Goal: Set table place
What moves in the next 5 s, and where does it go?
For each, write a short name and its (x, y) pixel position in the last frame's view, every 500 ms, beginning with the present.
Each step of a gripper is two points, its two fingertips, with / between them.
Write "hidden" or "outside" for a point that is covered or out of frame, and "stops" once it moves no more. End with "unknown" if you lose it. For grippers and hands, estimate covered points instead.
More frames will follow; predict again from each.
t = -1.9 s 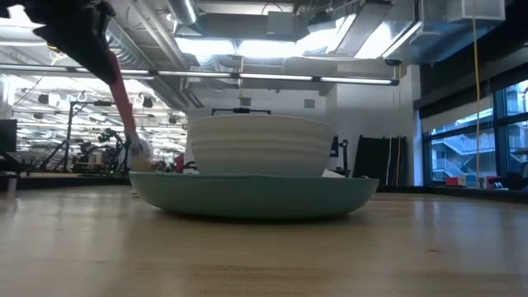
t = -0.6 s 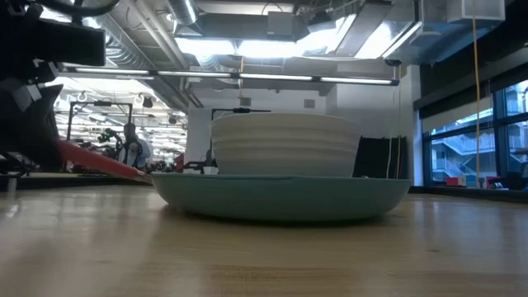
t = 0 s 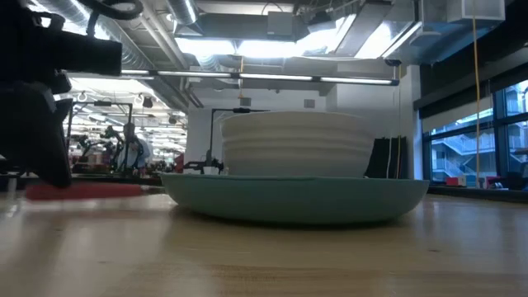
robot's left gripper: (66, 178)/(65, 183) (83, 164)/(84, 169) (114, 118)/(115, 123) (132, 157)/(133, 162) (163, 121)/(166, 121) (157, 159)/(158, 159) (153, 163)/(154, 161) (162, 177)/(164, 176) (168, 179)/(170, 178) (165, 186)/(167, 186) (152, 201)/(154, 202)

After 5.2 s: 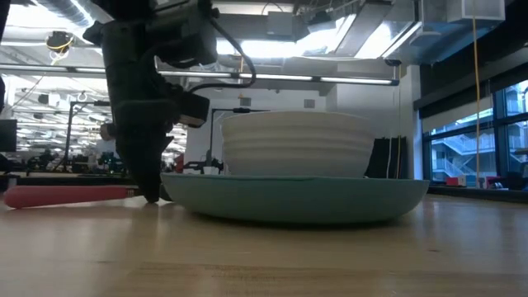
pink-handled fork: (91, 195) (66, 151) (58, 167) (63, 196) (72, 203) (73, 204) (73, 204) (75, 204) stops
robot's left gripper: (153, 201)/(153, 201) (128, 164)/(128, 164) (121, 170)/(121, 170) (111, 193)/(111, 193) (122, 202)/(132, 204) (139, 156)/(146, 158) (130, 181)/(130, 181) (141, 188)/(141, 188) (174, 171)/(174, 171) (152, 166)/(152, 166) (141, 181)/(141, 181)
robot's right gripper: outside outside outside/(342, 4) (355, 8)/(357, 14) (347, 10)/(346, 12) (340, 18)/(341, 19) (330, 25)/(334, 26) (328, 28)/(332, 28) stops

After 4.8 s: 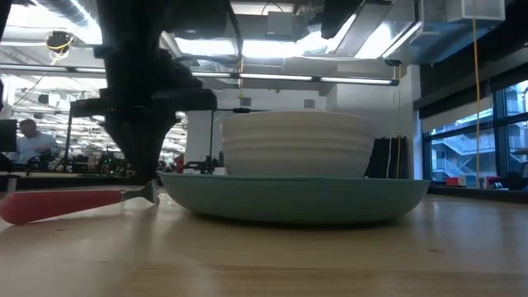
pink-handled fork: (76, 204) (80, 204) (86, 207) (92, 209) stops
white chopsticks: hidden hidden hidden hidden hidden hidden hidden hidden hidden (206, 175) (188, 105)
robot's left gripper: (148, 180)/(148, 180) (163, 181)/(163, 181) (153, 179)/(153, 179) (190, 160)/(190, 160) (214, 152)/(214, 152) (226, 156)/(232, 154) (217, 180)/(225, 178) (222, 191)/(230, 190) (218, 200)/(226, 199) (217, 190)/(218, 190) (199, 114)/(199, 114)
robot's right gripper: (326, 30)/(331, 30) (326, 30)/(331, 30) (326, 30)/(331, 30) (326, 31)/(331, 31) (323, 30)/(330, 31) (313, 27)/(323, 28) (312, 30)/(322, 30) (313, 30)/(321, 30) (313, 30)/(321, 30) (312, 30)/(321, 30) outside

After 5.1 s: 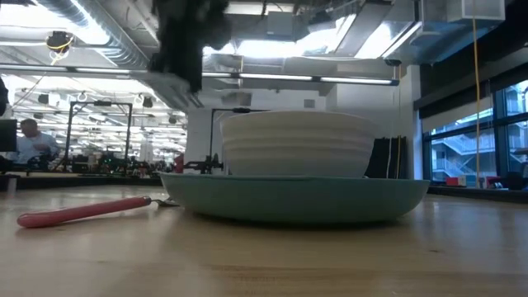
white chopsticks: (183, 87) (165, 16) (183, 59) (201, 103) (217, 111) (230, 120) (233, 124) stops
robot's left gripper: (196, 93)/(196, 92) (185, 27)/(185, 26) (205, 95)/(205, 94) (222, 123)/(221, 122) (237, 123)/(237, 122) (259, 121)/(259, 117) (276, 119)/(276, 116) outside outside outside outside

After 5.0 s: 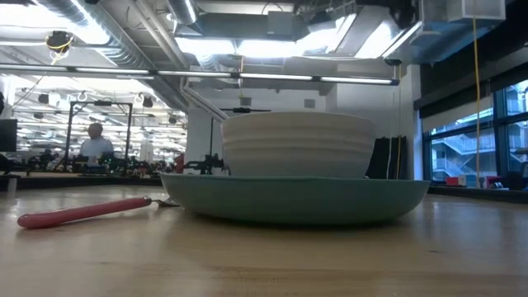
robot's left gripper: outside outside (123, 16)/(121, 12) (130, 16)/(128, 12) (134, 24)/(132, 20) (141, 61)/(140, 57) stops
robot's right gripper: outside outside/(371, 14) (385, 27)/(383, 42) (405, 24)/(401, 40) (411, 32)/(407, 47) (415, 89)/(414, 102) (421, 78)/(418, 91) (433, 60)/(423, 75) stops

